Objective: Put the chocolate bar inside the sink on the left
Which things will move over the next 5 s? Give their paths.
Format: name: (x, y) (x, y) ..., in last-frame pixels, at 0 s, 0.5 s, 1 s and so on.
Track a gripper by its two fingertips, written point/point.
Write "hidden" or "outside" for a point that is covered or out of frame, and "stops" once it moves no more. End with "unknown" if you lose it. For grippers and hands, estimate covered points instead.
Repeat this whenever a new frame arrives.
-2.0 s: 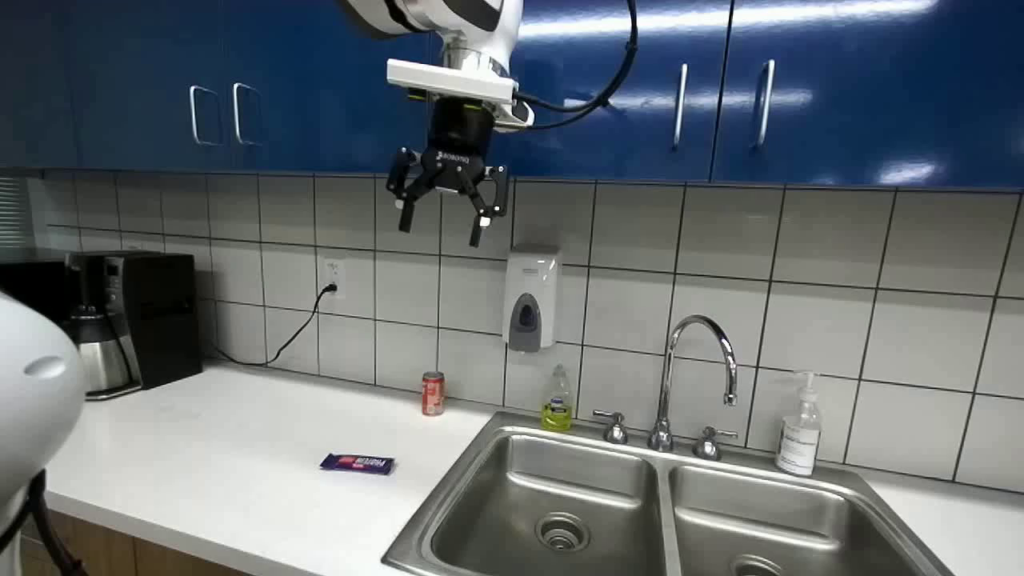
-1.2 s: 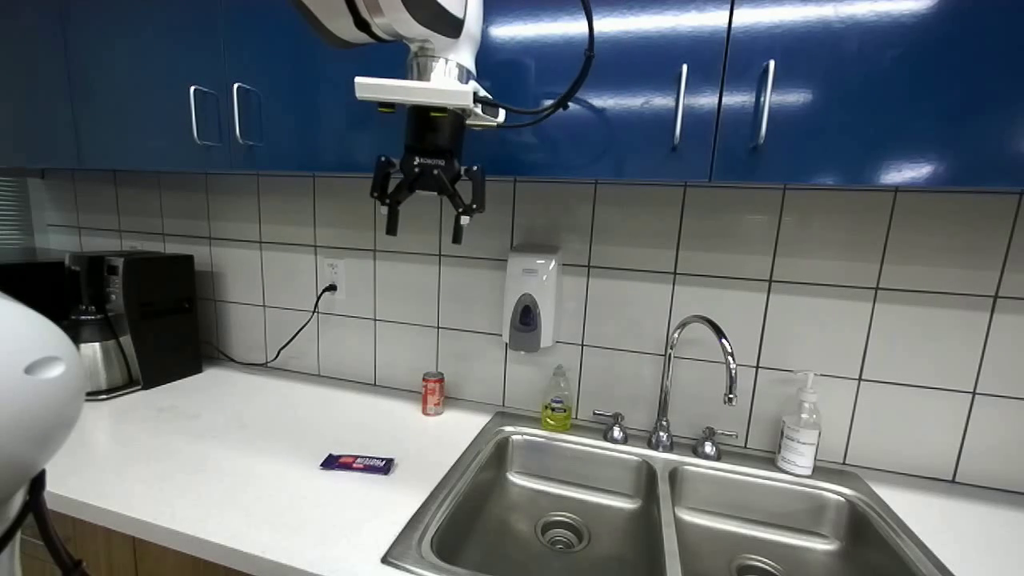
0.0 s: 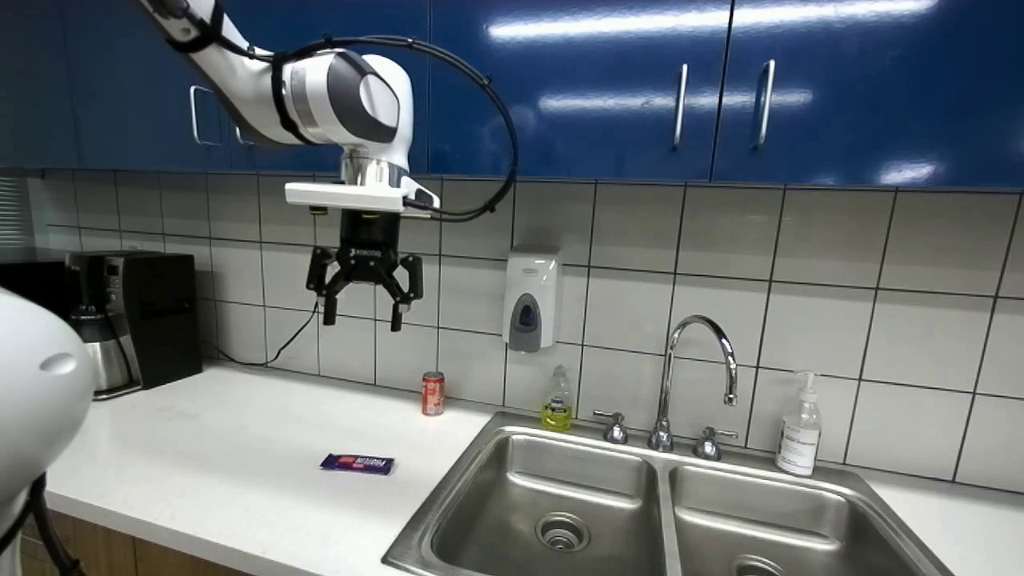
gripper: (396, 330)/(333, 325) (400, 376)/(339, 376) (400, 413)/(344, 414) (395, 435)/(341, 436) (389, 438)/(337, 441) (388, 437)/(337, 440) (389, 438)/(337, 441) (391, 444)/(341, 446) stops

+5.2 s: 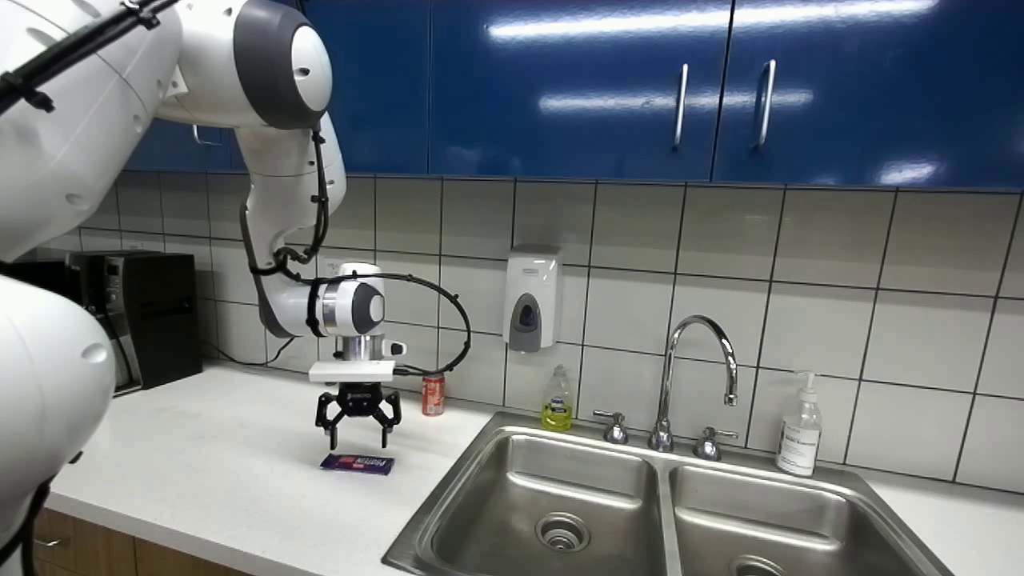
gripper: (383, 446)/(336, 449) (381, 445)/(337, 442) (373, 446)/(336, 435) (376, 451)/(351, 433) (374, 457)/(362, 437) (362, 464)/(355, 443) (361, 469)/(357, 448) (352, 467)/(343, 446) (355, 470)/(346, 449) (363, 474)/(358, 453) (366, 477)/(364, 456)

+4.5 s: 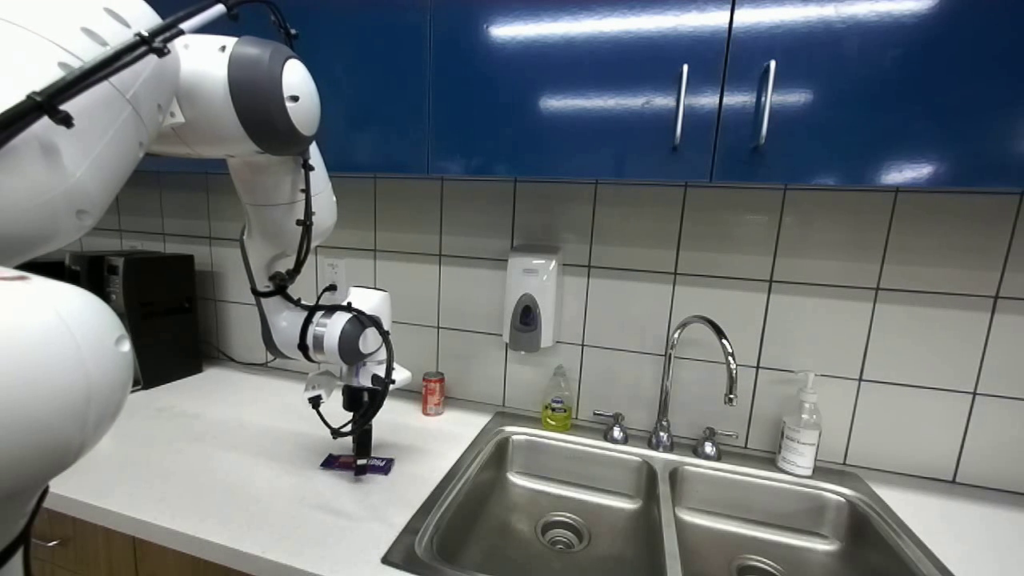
purple chocolate bar: (357, 464) (357, 464) (357, 464) (357, 464) (357, 463) (358, 463) (360, 457) (365, 443) (368, 436) (372, 442) (378, 444)
gripper: (363, 474)/(358, 453) (366, 477)/(363, 456) (369, 474)/(367, 454) (369, 475)/(368, 454) (368, 475)/(367, 458) (369, 468)/(368, 460) (371, 466)/(369, 458) (378, 445)/(376, 438) (379, 440)/(373, 434) (384, 446)/(374, 442) (390, 444)/(375, 442)

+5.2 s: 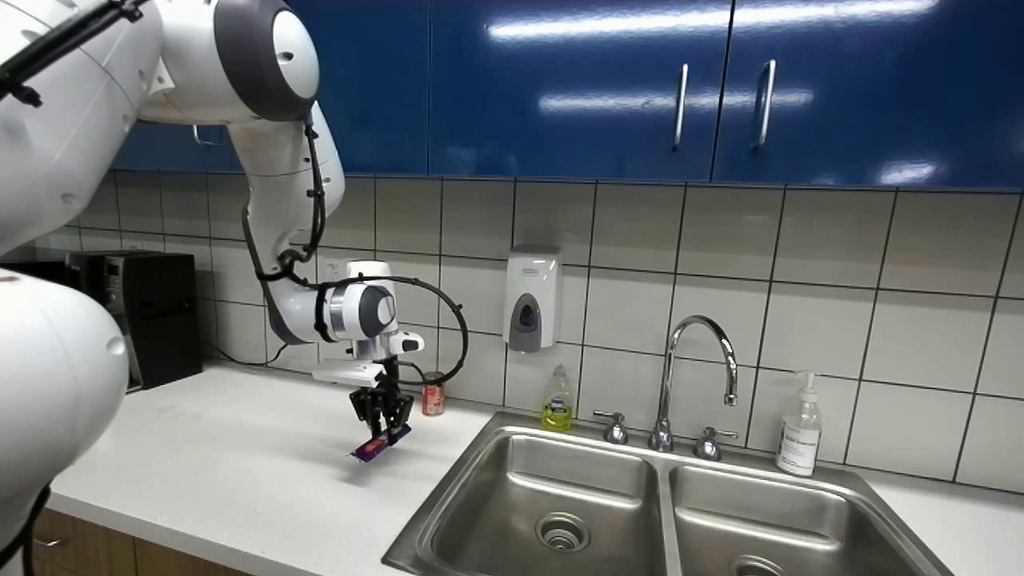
purple chocolate bar: (381, 443) (397, 446) (418, 458) (455, 472) (492, 481) (517, 491) (520, 511) (516, 531) (514, 545) (513, 553) (512, 556)
gripper: (393, 443)/(378, 441) (408, 445)/(392, 443) (430, 459)/(415, 455) (467, 475)/(451, 469) (507, 483)/(492, 475) (534, 493)/(518, 486) (538, 513)/(522, 506) (529, 534)/(514, 527) (527, 547)/(512, 540) (526, 555)/(511, 548) (531, 557)/(506, 546)

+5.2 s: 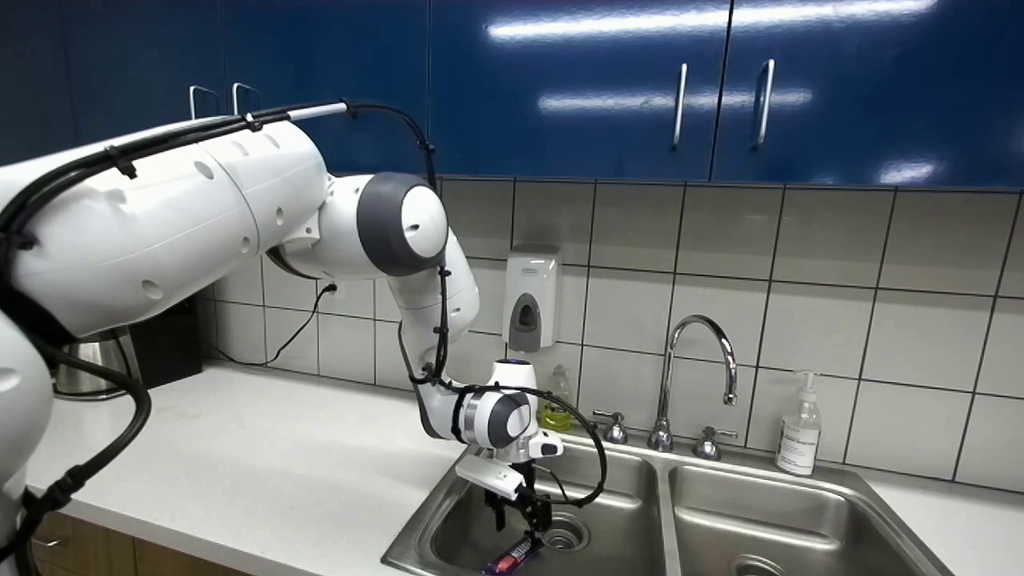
gripper: (535, 547)/(502, 533) (534, 502)/(498, 489) (516, 479)/(480, 467) (462, 458)/(423, 450) (402, 452)/(359, 447) (360, 444)/(314, 442) (350, 443)/(307, 436) (353, 451)/(307, 443) stops

